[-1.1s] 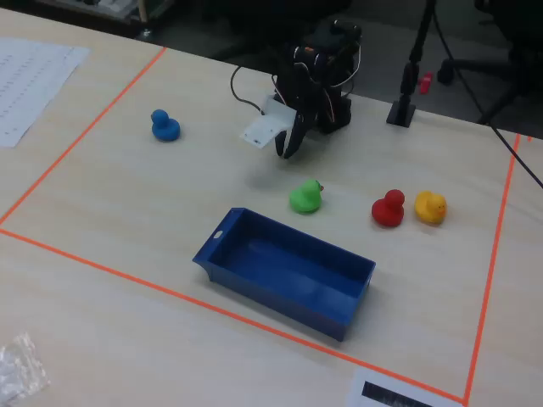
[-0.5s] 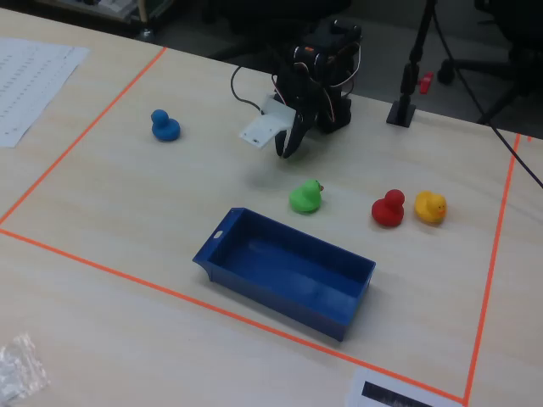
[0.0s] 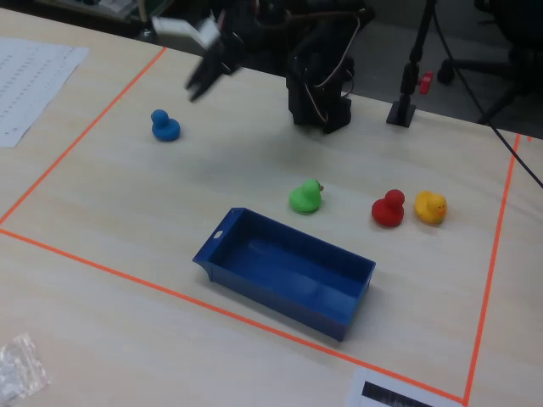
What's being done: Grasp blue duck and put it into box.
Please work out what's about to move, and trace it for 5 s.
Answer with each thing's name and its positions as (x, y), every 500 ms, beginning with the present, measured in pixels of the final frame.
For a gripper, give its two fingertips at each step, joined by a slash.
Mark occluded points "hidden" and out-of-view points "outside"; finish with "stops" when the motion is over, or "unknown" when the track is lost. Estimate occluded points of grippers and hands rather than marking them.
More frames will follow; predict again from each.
blue rubber duck: (165, 126) (165, 126) (165, 126) (165, 126) (165, 126) (162, 123) (169, 120) (250, 178) (284, 240) (300, 265) (300, 265)
gripper: (185, 93)/(187, 102) (101, 35)/(84, 47) (144, 94)/(131, 113) (152, 92)/(140, 110) (164, 115)/(154, 135) (160, 121)/(156, 127) (153, 118)/(151, 120) (259, 180)/(262, 183) (271, 235)/(286, 253) (247, 159)/(248, 160) (274, 161)/(274, 161)

